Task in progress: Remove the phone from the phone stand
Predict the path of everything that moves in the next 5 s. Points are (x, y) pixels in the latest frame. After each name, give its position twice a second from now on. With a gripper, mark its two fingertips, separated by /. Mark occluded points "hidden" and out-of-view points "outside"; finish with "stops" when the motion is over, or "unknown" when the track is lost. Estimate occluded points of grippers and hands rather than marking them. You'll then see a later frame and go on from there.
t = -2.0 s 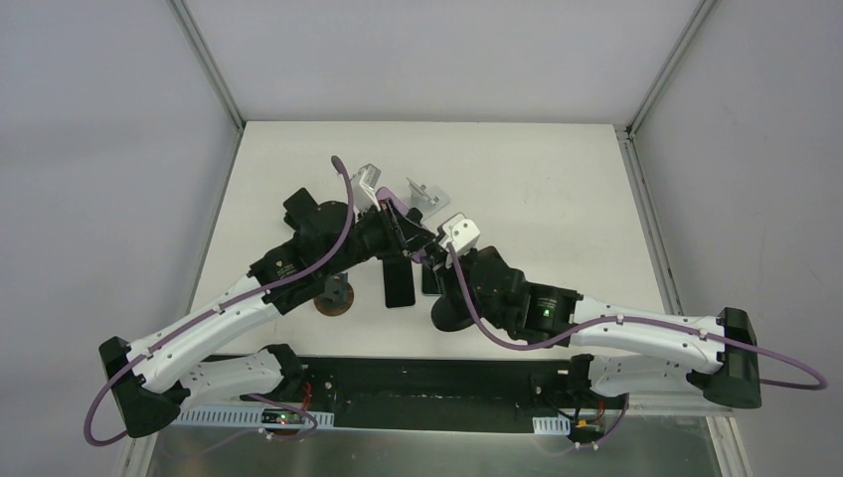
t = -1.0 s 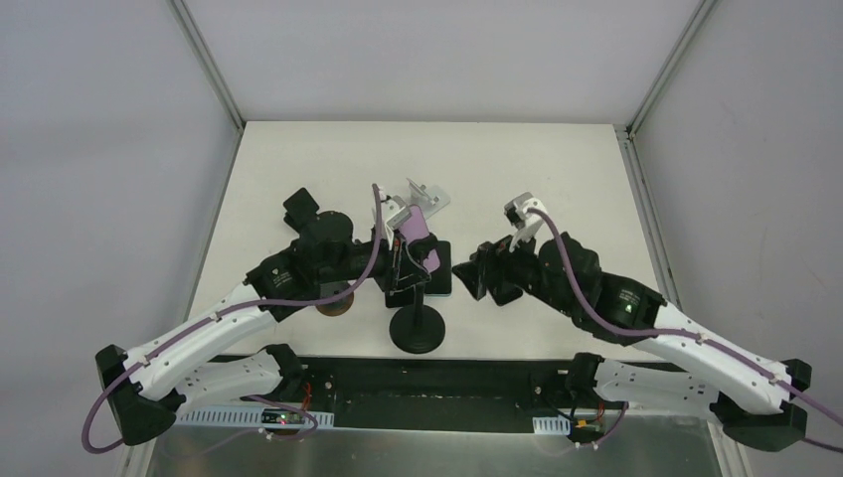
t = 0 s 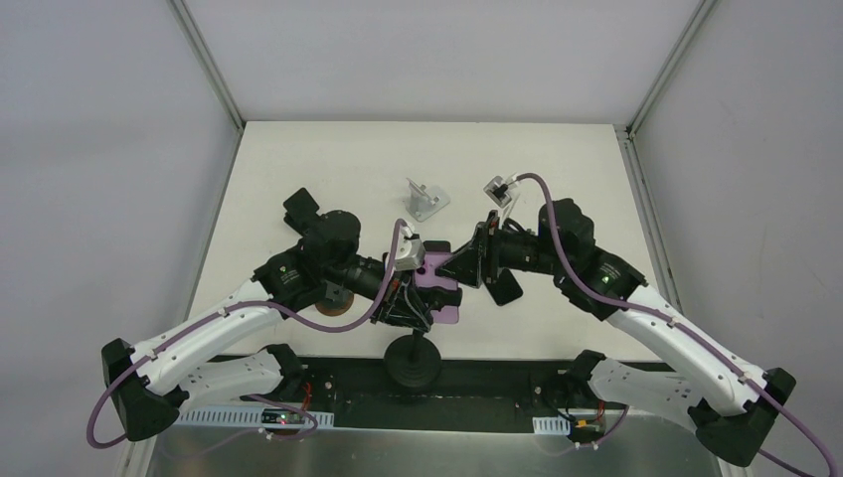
purple phone: (437, 289) (438, 289) (438, 292) (446, 278) (453, 260) (456, 247) (456, 249) (449, 252) (437, 242) (416, 229) (415, 232)
black round-base phone stand: (420, 332) (423, 331) (431, 330) (442, 313) (446, 290) (441, 275) (442, 283) (438, 291) (436, 284) (422, 273) (418, 280)
robot's left gripper: (433, 323)/(432, 326) (433, 322)/(432, 325) (430, 296)/(430, 312) (418, 290)/(420, 306) (430, 294)/(432, 308) (432, 285)/(436, 299) (420, 272)/(426, 288) (434, 282)/(437, 296) (437, 275)/(440, 282) (420, 259)/(424, 264) (412, 267)/(417, 272)
robot's right gripper: (436, 270)/(446, 260) (428, 284)/(430, 282) (430, 285)/(431, 283) (441, 268)/(443, 267) (447, 249)/(448, 248) (448, 236)/(450, 236) (453, 239)/(455, 238) (441, 242)/(443, 241) (440, 230)/(442, 229) (420, 211)/(423, 210) (414, 224)/(435, 214)

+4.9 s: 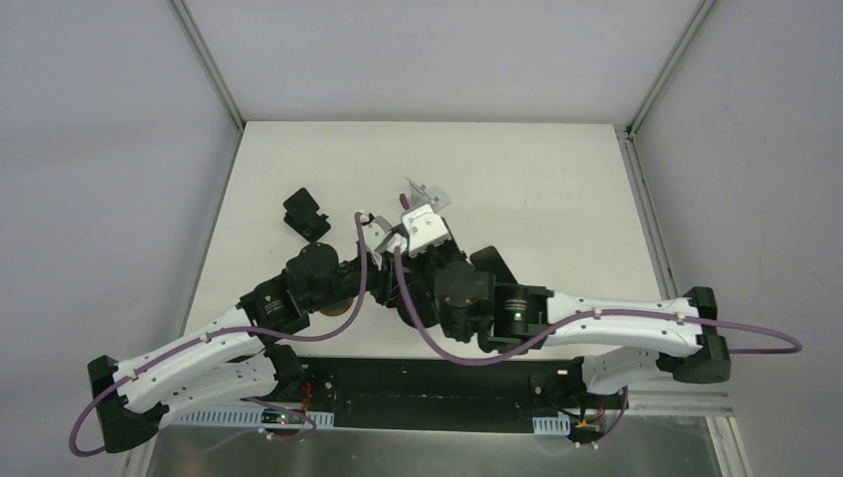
purple phone: (414, 231) (424, 246) (434, 274) (440, 291) (440, 294) (439, 295) (437, 294) (435, 294) (435, 296) (432, 293) (426, 280)
black round-base phone stand: (419, 278) (412, 296) (414, 319) (415, 333) (415, 336) (415, 336) (412, 335) (410, 333) (413, 335) (422, 330) (421, 313)
robot's left gripper: (414, 264)/(419, 269) (409, 282)/(413, 287) (420, 312)/(421, 318) (421, 319)/(422, 326) (421, 322)/(422, 329) (421, 324)/(422, 331) (416, 321)/(417, 328) (415, 319)/(416, 325) (413, 314)/(414, 321) (410, 284)/(421, 325) (397, 282)/(409, 326)
robot's right gripper: (413, 221)/(425, 215) (444, 256)/(477, 233) (459, 325)/(469, 287) (438, 311)/(447, 273) (432, 310)/(438, 272) (427, 302)/(431, 264) (424, 302)/(429, 268) (421, 302)/(425, 271) (421, 303)/(424, 271) (421, 304)/(424, 273) (408, 288)/(414, 257)

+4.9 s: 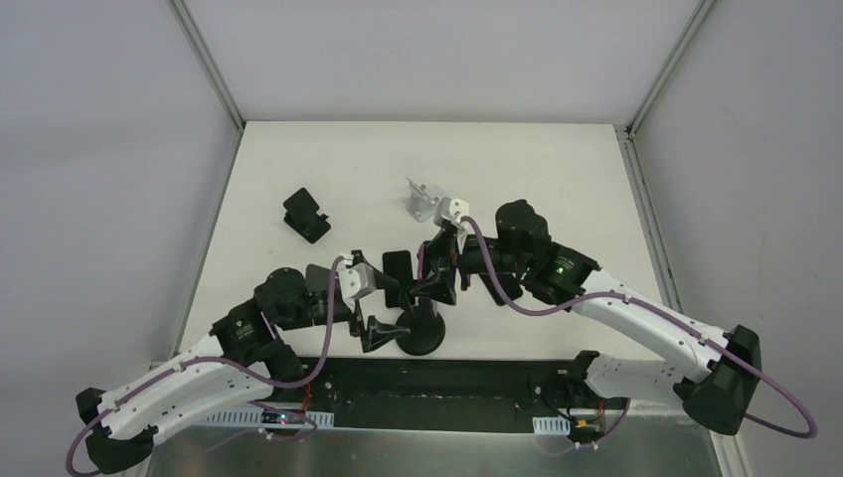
purple phone: (425, 279) (429, 287) (444, 294) (441, 295) (438, 296) (437, 296) stops
robot's left gripper: (399, 283)/(411, 327) (388, 281)/(404, 323) (402, 287)/(411, 331) (417, 281)/(422, 325) (427, 281)/(430, 317) (428, 285)/(432, 312) (429, 290)/(431, 308) stops
robot's right gripper: (410, 290)/(416, 258) (416, 298)/(421, 265) (431, 311)/(434, 276) (430, 316)/(428, 280) (428, 316)/(426, 280) (427, 315)/(425, 280) (425, 313)/(424, 278) stops

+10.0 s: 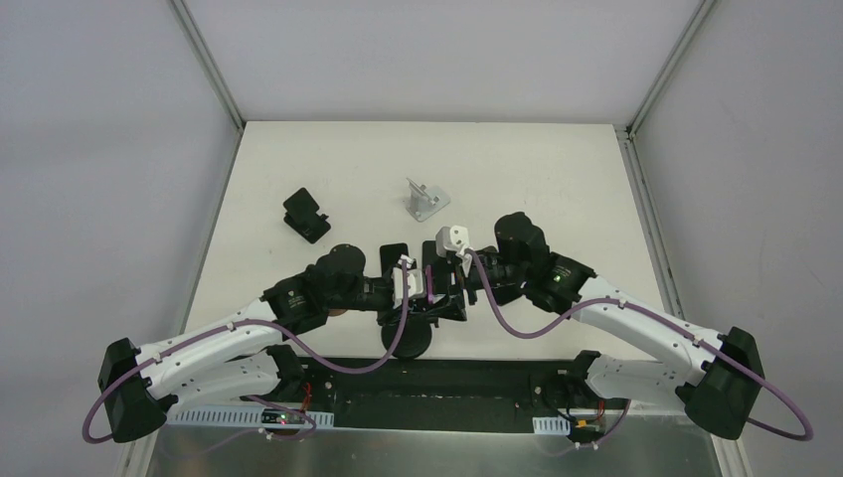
purple phone: (432, 296) (433, 297) (436, 296) (438, 295) (439, 294) (440, 295) (440, 295) (443, 299) (449, 305) (456, 316) (463, 326)
black round-base phone stand: (410, 324) (410, 326) (412, 327) (413, 327) (414, 327) (414, 327) (414, 327) (416, 329) (419, 335) (421, 349) (428, 362)
robot's left gripper: (427, 298)/(428, 310) (430, 305)/(430, 317) (432, 305)/(432, 317) (433, 305)/(433, 316) (434, 305)/(434, 316) (435, 307)/(435, 318) (432, 305)/(433, 316) (434, 308)/(434, 319) (438, 317)/(437, 328) (438, 327)/(437, 338) (442, 352)/(439, 360)
robot's right gripper: (420, 312)/(418, 278) (424, 312)/(420, 279) (423, 308)/(419, 277) (424, 304)/(419, 274) (427, 303)/(420, 274) (430, 303)/(423, 275) (427, 300)/(420, 273) (433, 304)/(424, 277) (442, 313)/(433, 285) (455, 322)/(450, 294) (442, 291)/(442, 291)

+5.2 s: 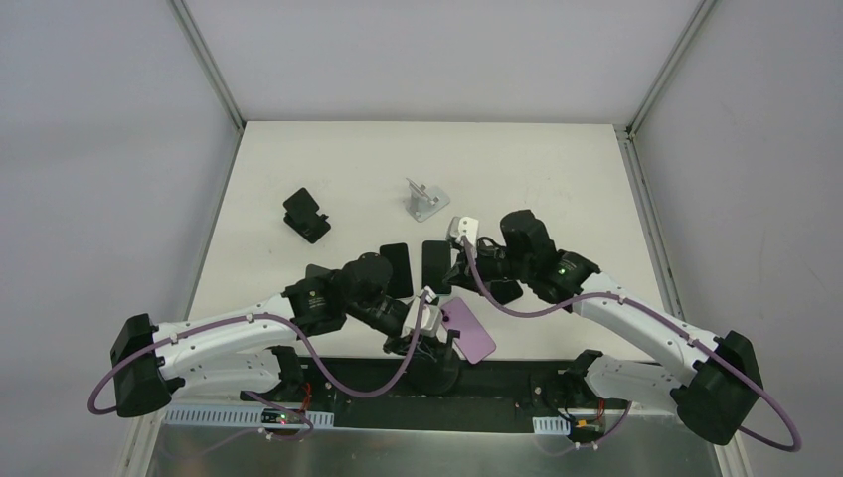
black round-base phone stand: (433, 364) (441, 365) (444, 365) (444, 365) (444, 365) (444, 363) (436, 335) (391, 222) (372, 186) stops
robot's left gripper: (442, 350)/(439, 357) (438, 323)/(438, 323) (442, 314)/(433, 351) (455, 324)/(445, 363) (460, 331)/(454, 356) (458, 337)/(454, 356) (451, 325)/(451, 326) (394, 182)/(394, 183) (368, 155)/(371, 156) (338, 152)/(375, 157) (329, 195)/(365, 190)
robot's right gripper: (443, 280)/(443, 280) (456, 269)/(481, 264) (479, 272)/(509, 274) (482, 278)/(513, 280) (485, 281)/(515, 283) (486, 281)/(517, 283) (489, 279)/(519, 281) (488, 283)/(518, 286) (486, 285)/(516, 290) (466, 306)/(503, 306) (444, 332)/(481, 322)

